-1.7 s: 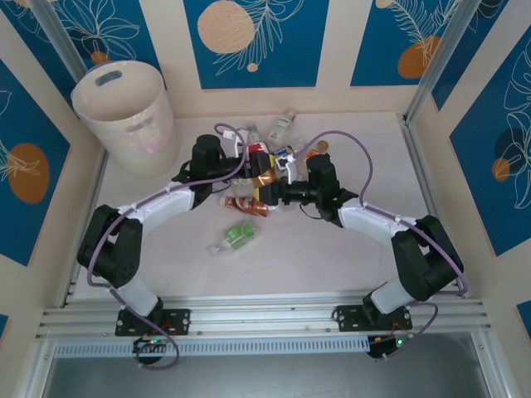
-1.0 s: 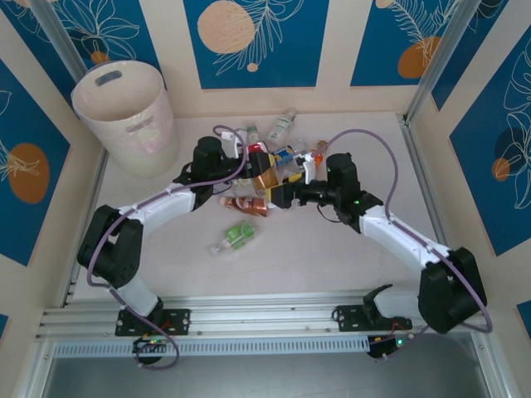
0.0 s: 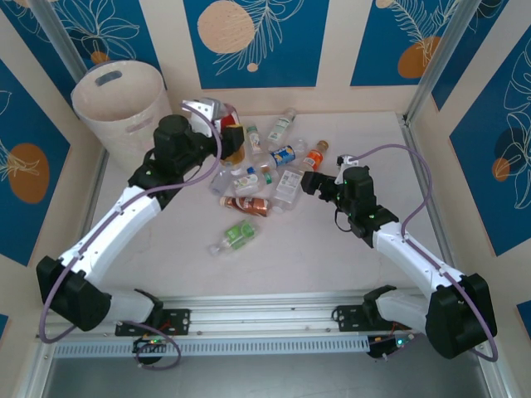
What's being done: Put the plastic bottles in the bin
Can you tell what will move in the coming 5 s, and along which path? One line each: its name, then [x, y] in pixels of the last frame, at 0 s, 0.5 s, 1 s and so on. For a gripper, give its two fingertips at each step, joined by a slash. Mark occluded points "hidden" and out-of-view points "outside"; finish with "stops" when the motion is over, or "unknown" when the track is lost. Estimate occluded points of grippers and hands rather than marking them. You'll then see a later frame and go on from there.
red and gold label bottle: [231, 134] [192, 121] [152, 108] [113, 95] hidden hidden hidden hidden [109, 119] stops
robot's left gripper: [223, 121]/[241, 126] [163, 70]/[187, 73] [97, 56]/[122, 54] [88, 88]/[110, 84] [73, 90]/[108, 82] [97, 86]/[131, 77] [175, 99]/[208, 99] [198, 137]/[229, 138] [212, 186]/[240, 194] [217, 228]/[242, 243] [227, 231]/[247, 247]
robot's right gripper: [307, 174]/[333, 179] [308, 174]/[333, 180] [306, 177]/[332, 183] [306, 178]/[331, 184] [302, 181]/[327, 188] [304, 181]/[329, 188] [308, 183]/[333, 190] stops

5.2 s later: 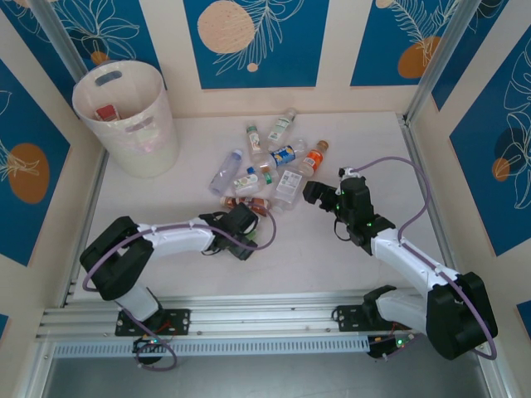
bright green label bottle: [236, 237] [237, 236] [243, 233] [249, 225] [246, 201] [248, 157] [226, 102] [183, 67] [139, 63] hidden hidden
robot's left gripper: [229, 230]/[248, 246] [234, 230]/[247, 242] [239, 230]/[251, 240] [244, 222]/[256, 232] [242, 199]/[254, 205] [247, 151]/[260, 155] [236, 99]/[251, 104] [169, 61]/[188, 62] [125, 66]/[142, 63] [122, 75]/[137, 70] [131, 83]/[157, 74]
robot's right gripper: [310, 185]/[335, 192] [309, 186]/[334, 192] [301, 187]/[325, 189] [301, 186]/[324, 188] [299, 181]/[321, 183] [299, 177]/[321, 181] [301, 176]/[323, 180] [293, 178]/[315, 177] [297, 178]/[320, 177] [297, 180]/[321, 181] [294, 183]/[318, 184]

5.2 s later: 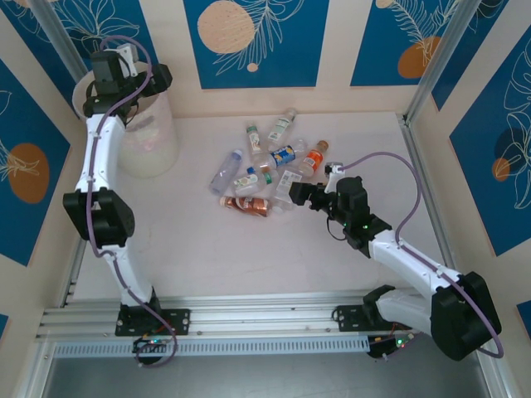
bluish unlabelled bottle: [226, 172] [226, 172] [226, 172] [225, 173] [225, 173] [225, 173] [223, 168] [220, 162] [217, 155] [163, 111] [96, 58]
robot's left gripper: [141, 81]/[166, 73] [175, 87]/[205, 85] [195, 115]/[225, 112] [205, 153]/[229, 158] [222, 151]/[241, 157] [226, 162]/[240, 168] [224, 167]/[234, 171] [220, 154]/[231, 158] [218, 140]/[231, 144] [182, 95]/[198, 96] [66, 43]/[82, 33]
robot's right gripper: [293, 184]/[317, 184] [296, 184]/[321, 186] [296, 183]/[321, 189] [295, 182]/[320, 190] [302, 182]/[328, 191] [307, 186]/[334, 195] [310, 186]/[337, 194] [310, 186]/[338, 194] [308, 184]/[334, 191] [305, 179]/[331, 184] [304, 179]/[329, 184]

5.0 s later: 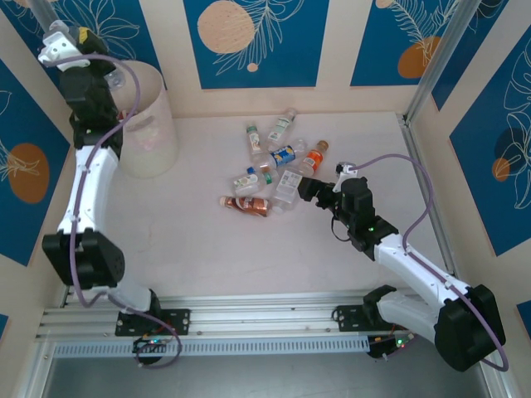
large clear bottle with white label: [287, 188] [287, 188] [287, 188] [287, 188] [287, 188] [286, 188] [281, 185] [282, 182] [289, 190] [296, 199] [297, 200]
robot's left gripper: [65, 42]/[81, 33] [97, 78]/[109, 69] [96, 98]/[122, 77] [98, 95]/[125, 74] [149, 98]/[177, 83] [179, 141]/[205, 130] [174, 157]/[201, 149] [178, 162]/[205, 154] [185, 166]/[211, 159] [186, 168]/[212, 161] [185, 172]/[211, 164]
robot's right gripper: [304, 179]/[329, 184] [305, 180]/[330, 185] [305, 182]/[330, 187] [304, 184]/[329, 190] [300, 190]/[324, 200] [272, 181]/[298, 189] [270, 183]/[297, 189] [268, 180]/[291, 188] [285, 193]/[305, 200] [288, 199]/[316, 206] [284, 209]/[311, 213]

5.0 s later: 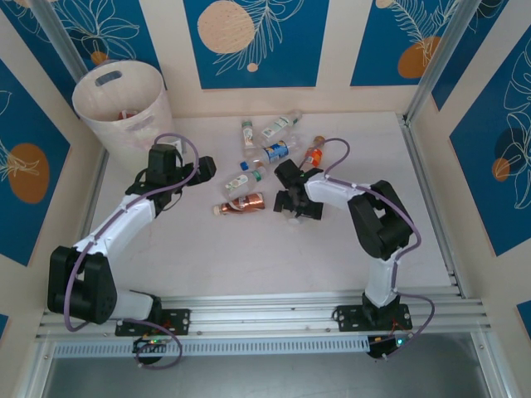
red and gold label bottle: [128, 120] [128, 120] [128, 120] [128, 120] [128, 120] hidden hidden hidden hidden [137, 134] [134, 134]
large clear bottle with white label: [297, 200] [300, 187] [280, 181] [259, 175] [238, 169] hidden hidden hidden [140, 110] stops
translucent white bin: [127, 118] [127, 118] [127, 118] [127, 118] [127, 118] [127, 118] [127, 118] [128, 119] [139, 130] stops
robot's left gripper: [185, 172]/[211, 164] [206, 172]/[228, 168] [238, 160]/[255, 158] [237, 160]/[250, 157] [236, 160]/[247, 157] [194, 112]/[211, 111] [104, 50]/[127, 45] [106, 74]/[126, 70] [119, 89]/[138, 83] [120, 81]/[139, 77] [92, 80]/[121, 64]
robot's right gripper: [284, 208]/[311, 213] [283, 196]/[306, 196] [250, 195]/[268, 185] [237, 198]/[253, 186] [236, 193]/[256, 178] [280, 169]/[306, 163] [303, 168]/[330, 172] [305, 170]/[332, 177] [307, 172]/[334, 178] [309, 174]/[336, 181] [309, 175]/[336, 183]

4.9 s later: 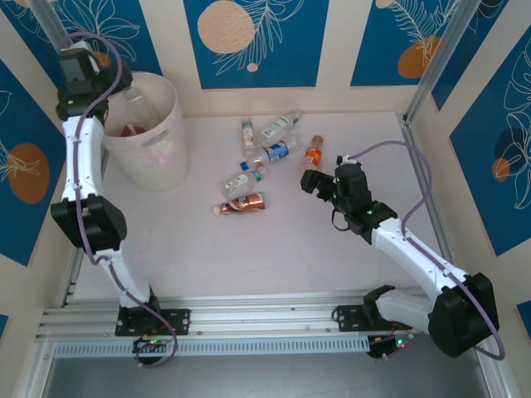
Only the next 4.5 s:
orange label bottle: [313, 157] [313, 157] [313, 157] [313, 157] [313, 157] [311, 159] [301, 169] [292, 180] [281, 184] [275, 185]
robot's left gripper: [93, 83]/[123, 69] [128, 95]/[148, 76] [139, 98]/[157, 79] [152, 83]/[175, 69] [191, 130]/[210, 120] [207, 150]/[224, 144] [236, 160]/[251, 157] [254, 161]/[269, 155] [272, 156]/[283, 151] [275, 155]/[280, 153]
robot's right gripper: [309, 175]/[336, 183] [309, 176]/[336, 184] [309, 177]/[335, 185] [309, 166]/[335, 174] [298, 162]/[321, 169] [306, 170]/[319, 174] [305, 178]/[319, 181] [287, 193]/[298, 192] [270, 199]/[279, 197] [267, 198]/[277, 195]

